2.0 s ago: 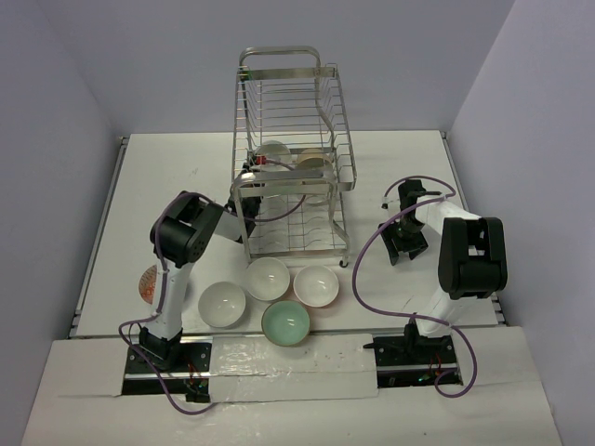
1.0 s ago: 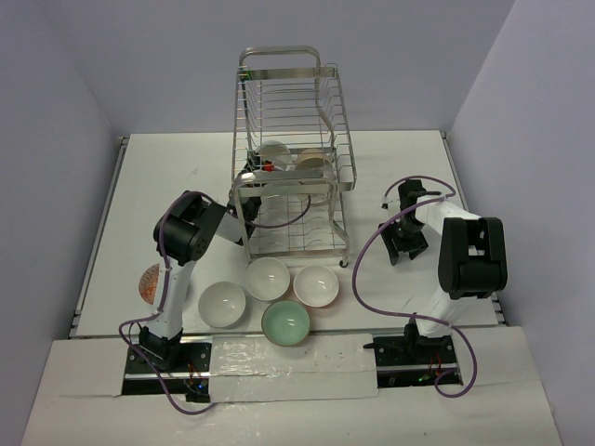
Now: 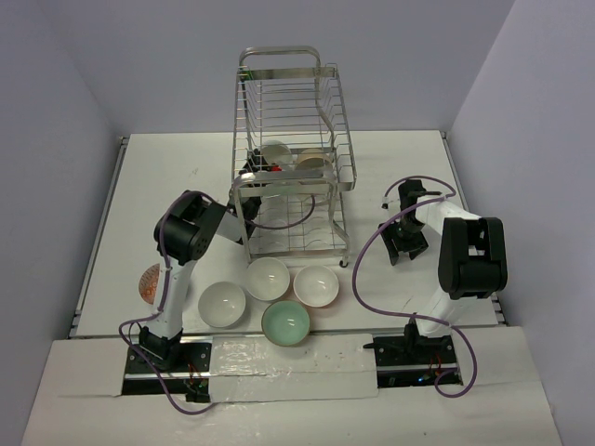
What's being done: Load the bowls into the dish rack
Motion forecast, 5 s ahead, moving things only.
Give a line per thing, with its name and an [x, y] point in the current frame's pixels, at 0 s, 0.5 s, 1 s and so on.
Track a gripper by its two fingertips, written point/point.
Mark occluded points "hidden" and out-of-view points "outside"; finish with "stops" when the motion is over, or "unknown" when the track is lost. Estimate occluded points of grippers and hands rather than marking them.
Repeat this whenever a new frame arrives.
robot's left gripper: [258, 150]/[258, 151] [258, 152]/[259, 153] [259, 152]/[260, 153] [261, 150]/[261, 151] [261, 152]/[262, 153] [255, 155]/[258, 157] [250, 152]/[255, 156] [241, 155]/[248, 158] [237, 158]/[245, 161] [247, 152]/[253, 153] [253, 151]/[257, 151]

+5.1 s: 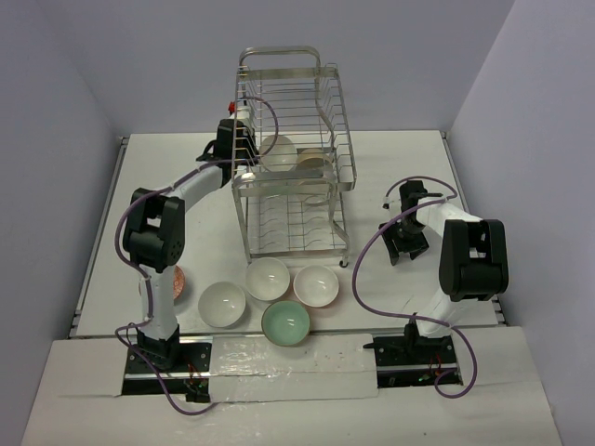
robot's left gripper: [253, 151]/[257, 151] [253, 152]/[257, 152] [252, 156]/[257, 156] [245, 157]/[251, 156] [237, 155]/[244, 154] [244, 151]/[250, 149] [249, 150]/[254, 148] [259, 158]/[264, 157] [260, 154]/[265, 153] [259, 155]/[262, 154] [257, 155]/[257, 155]

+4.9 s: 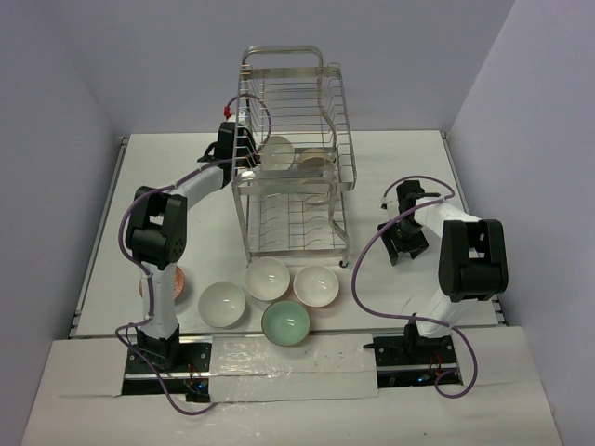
pale blue-white bowl: [276, 153] [272, 155] [266, 157] [263, 163] [267, 164] [270, 160] [271, 159] stops
robot's left gripper: [258, 154]/[259, 154] [252, 156]/[253, 156] [244, 157]/[244, 157] [241, 162]/[241, 162] [249, 161]/[250, 162] [251, 155]/[252, 155] [253, 152]/[254, 153] [257, 151]/[258, 151] [261, 149]/[261, 149] [262, 150]/[263, 151] [264, 152]/[264, 153]

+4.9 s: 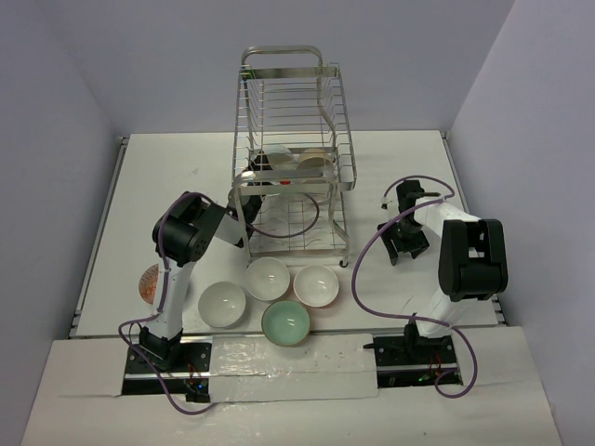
robot's left gripper: [264, 152]/[264, 152] [261, 156]/[264, 160] [256, 157]/[263, 164] [251, 157]/[259, 165] [249, 157]/[257, 165] [236, 157]/[245, 166] [213, 157]/[224, 165] [149, 138]/[164, 140] [131, 161]/[149, 165] [169, 239]/[185, 250] [183, 262]/[193, 273]
robot's right gripper: [393, 264]/[413, 258] [393, 264]/[413, 258] [393, 264]/[413, 258] [393, 264]/[413, 258] [393, 264]/[413, 258] [393, 264]/[414, 258] [394, 264]/[414, 258] [394, 265]/[414, 259] [395, 265]/[415, 257] [403, 266]/[422, 256] [406, 266]/[426, 255]

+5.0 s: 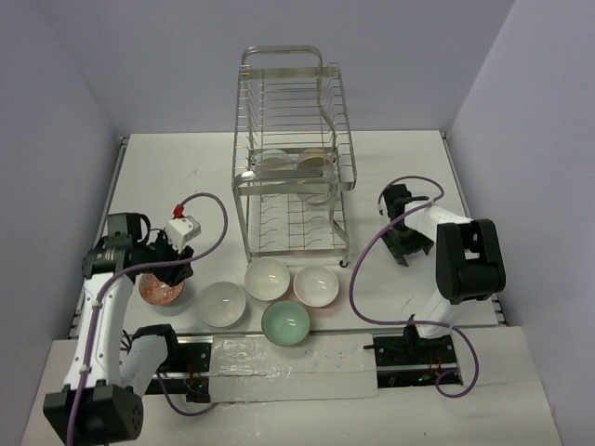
white bowl: [222, 305] [222, 305] [222, 305] [222, 305] [222, 305] [222, 305] [223, 306] [220, 310] [212, 316] [209, 310] [211, 285]
robot's left gripper: [183, 263]/[193, 273] [187, 273]/[195, 281] [194, 286]/[200, 295] [205, 282]/[211, 290] [208, 286]/[212, 293] [204, 293]/[208, 298] [202, 296]/[205, 301] [199, 302]/[203, 306] [198, 303]/[198, 303] [194, 296]/[194, 296] [192, 277]/[192, 277]

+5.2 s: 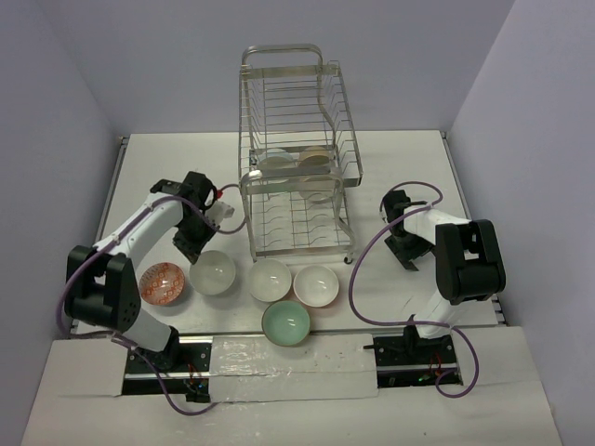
white bowl: [212, 273] [217, 255] [222, 238] [222, 239] [222, 240] [222, 242] [225, 245] [227, 243] [225, 228] [219, 214] [216, 200]
robot's left gripper: [195, 262]/[195, 262] [201, 239]/[201, 239] [203, 234]/[205, 235] [199, 234]/[203, 235] [199, 240]/[202, 241] [201, 244]/[205, 245] [206, 245]/[207, 245] [208, 243]/[208, 243] [208, 222]/[209, 222] [197, 214]/[197, 214] [201, 201]/[201, 201]

